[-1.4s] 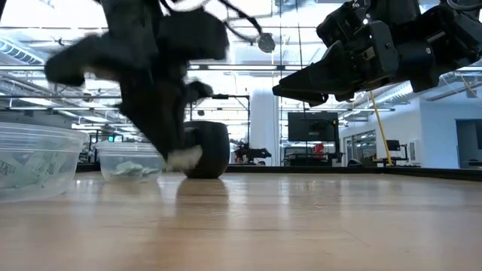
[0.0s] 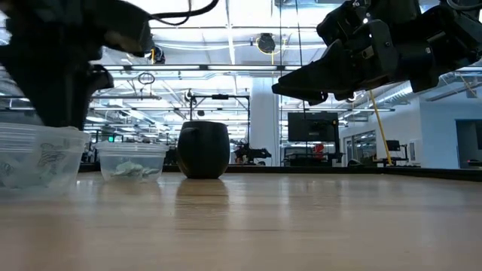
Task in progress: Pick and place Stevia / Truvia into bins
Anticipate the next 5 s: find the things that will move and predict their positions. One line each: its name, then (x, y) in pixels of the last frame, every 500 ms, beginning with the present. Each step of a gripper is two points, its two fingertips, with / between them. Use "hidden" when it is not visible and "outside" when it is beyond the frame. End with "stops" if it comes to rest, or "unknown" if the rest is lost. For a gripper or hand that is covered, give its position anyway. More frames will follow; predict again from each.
robot's left gripper: (73, 142)/(60, 140) (102, 86)/(94, 77) (156, 45)/(153, 41) (113, 22)/(114, 19) (99, 21)/(97, 14) (95, 10)/(89, 2) outside (90, 12)/(80, 4) (96, 33)/(87, 25) stops
robot's right gripper: (282, 83)/(277, 89) (283, 66)/(278, 74) outside outside/(351, 6) (368, 12)/(356, 27) (381, 25)/(369, 40) outside/(390, 14) (402, 21)/(389, 35) (391, 45)/(380, 57) (390, 64)/(380, 74) (390, 64)/(380, 75)

